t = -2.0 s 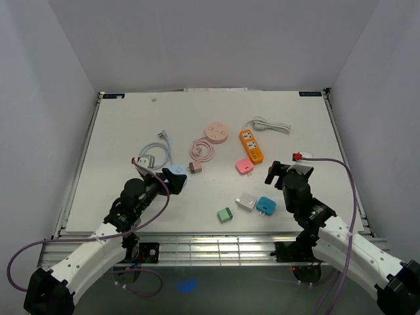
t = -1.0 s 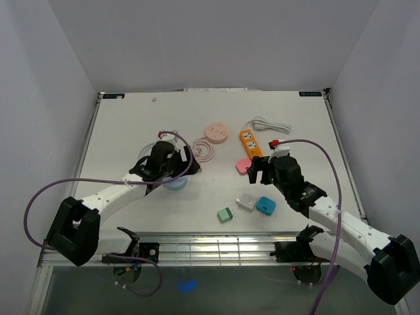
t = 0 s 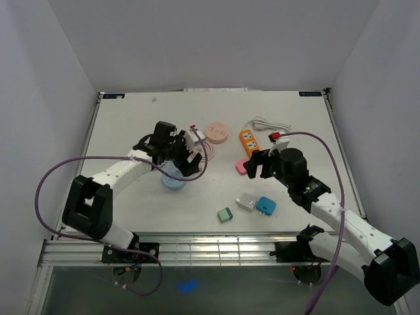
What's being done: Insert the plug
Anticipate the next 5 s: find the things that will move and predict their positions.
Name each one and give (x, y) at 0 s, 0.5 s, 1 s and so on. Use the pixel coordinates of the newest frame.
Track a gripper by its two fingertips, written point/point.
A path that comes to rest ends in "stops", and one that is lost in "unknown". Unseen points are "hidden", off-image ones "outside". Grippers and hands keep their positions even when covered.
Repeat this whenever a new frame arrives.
brown plug adapter: (195, 167) (195, 167) (195, 167) (196, 166) (198, 163) (202, 159) (208, 156) (210, 158) (211, 160) (211, 153) (201, 157)
robot's left gripper: (189, 154)/(199, 170) (190, 159)/(196, 174) (190, 160)/(195, 173) (190, 158)/(195, 170) (191, 163)/(194, 171) (199, 156)/(201, 164) (204, 156)/(206, 163) (204, 158)/(206, 166) (203, 154)/(208, 174) (182, 142)/(201, 150) (152, 157)/(168, 146)
robot's right gripper: (244, 163)/(262, 159) (244, 163)/(262, 158) (243, 164)/(261, 158) (242, 165)/(260, 159) (242, 165)/(260, 159) (231, 171)/(246, 168) (218, 156)/(230, 158) (206, 155)/(212, 159) (206, 157)/(210, 158) (209, 149)/(213, 149) (197, 154)/(202, 152)

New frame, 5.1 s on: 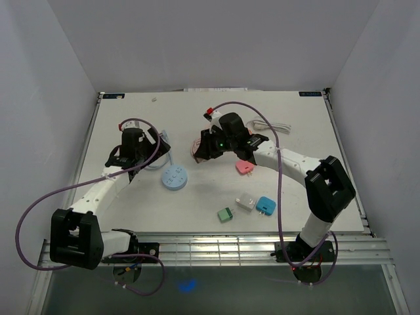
round blue power strip: (175, 177) (175, 177) (175, 177) (176, 178) (192, 180) (194, 181) (196, 182) (198, 182) (197, 182) stops
robot's left gripper: (152, 157)/(168, 146) (148, 166)/(162, 152) (153, 174)/(165, 161) (168, 167)/(178, 159) (186, 168)/(191, 165) (179, 169)/(195, 159) (171, 167)/(185, 155) (169, 167)/(184, 155) (168, 168)/(183, 157) (168, 168)/(183, 157) (154, 178)/(166, 163)
robot's right gripper: (196, 154)/(200, 152) (189, 160)/(193, 157) (190, 158)/(194, 155) (192, 159)/(196, 156) (201, 161)/(205, 157) (203, 167)/(207, 163) (201, 173)/(203, 168) (196, 174)/(197, 168) (198, 173)/(200, 167) (196, 172)/(197, 166) (194, 172)/(196, 166)

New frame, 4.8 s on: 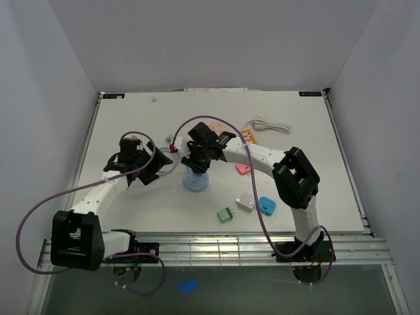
robot's left gripper: (159, 175)/(171, 161) (156, 180)/(167, 165) (156, 180)/(167, 165) (157, 180)/(168, 166) (152, 173)/(165, 159) (152, 171)/(165, 158) (157, 168)/(171, 158) (184, 184)/(201, 180) (201, 201)/(219, 206) (210, 192)/(223, 206) (217, 204)/(225, 225)
robot's right gripper: (194, 172)/(196, 166) (194, 173)/(195, 167) (193, 173)/(195, 168) (193, 173)/(195, 167) (196, 177)/(200, 165) (196, 169)/(203, 151) (225, 186)/(239, 171) (232, 183)/(249, 175) (238, 177)/(257, 172) (247, 168)/(266, 166) (247, 169)/(266, 166)

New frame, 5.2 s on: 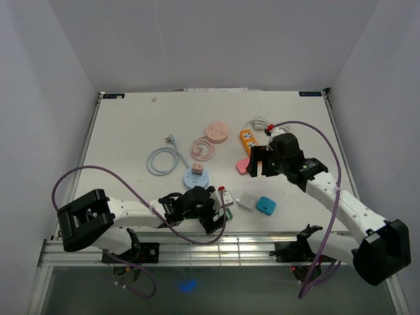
green plug adapter: (225, 215) hidden (228, 206) (231, 186) (231, 177) (231, 176) (230, 173) (228, 166) (226, 156) stops
robot's left gripper: (216, 206)/(224, 225) (222, 209)/(226, 218) (221, 201)/(227, 209) (224, 185)/(232, 190) (223, 178)/(232, 184) (227, 177)/(235, 183) (223, 175)/(230, 182) (209, 170)/(224, 179) (213, 172)/(224, 173) (212, 160)/(218, 159) (215, 158)/(219, 156)
robot's right gripper: (247, 169)/(266, 167) (247, 169)/(265, 166) (246, 169)/(264, 167) (237, 169)/(252, 170) (233, 169)/(246, 172) (228, 171)/(237, 173) (227, 169)/(231, 170) (229, 160)/(233, 161) (227, 147)/(230, 148) stops

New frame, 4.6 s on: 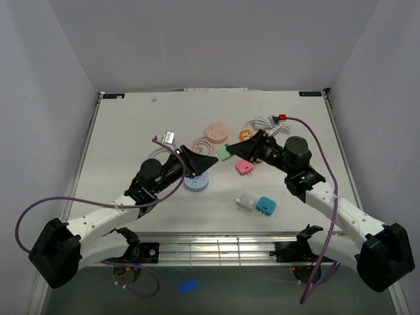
green plug adapter: (224, 153) (224, 154) (224, 155) (223, 155) (223, 156) (219, 156) (201, 155) (177, 165) (165, 172) (166, 173) (175, 178)
robot's left gripper: (212, 160)/(218, 159) (215, 157)/(219, 156) (218, 155)/(220, 153) (219, 156)/(220, 153) (220, 156)/(221, 154) (216, 159)/(217, 156) (197, 156)/(201, 152) (172, 167)/(177, 162) (159, 173)/(165, 168) (159, 173)/(165, 168) (169, 180)/(175, 176)
robot's right gripper: (228, 147)/(230, 148) (227, 147)/(229, 148) (226, 148)/(228, 149) (226, 149)/(228, 150) (225, 149)/(226, 150) (224, 151)/(229, 152) (225, 149)/(236, 149) (205, 166)/(216, 156) (198, 174)/(205, 161) (195, 171)/(198, 166) (202, 175)/(207, 172)

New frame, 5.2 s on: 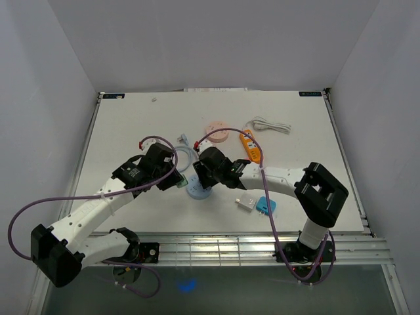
green plug adapter: (180, 181) (184, 183) (187, 184) (190, 186) (193, 185) (194, 186) stops
robot's left gripper: (176, 182)/(182, 178) (181, 187)/(187, 184) (183, 187)/(189, 182) (186, 186)/(192, 181) (189, 186)/(195, 181) (188, 187)/(194, 183) (190, 187)/(195, 183) (191, 187)/(196, 183) (189, 190)/(195, 185) (189, 189)/(194, 185) (186, 188)/(195, 182)
robot's right gripper: (200, 180)/(209, 176) (202, 177)/(218, 170) (217, 166)/(233, 161) (226, 162)/(241, 158) (226, 162)/(241, 158) (226, 162)/(242, 158) (228, 161)/(244, 157) stops

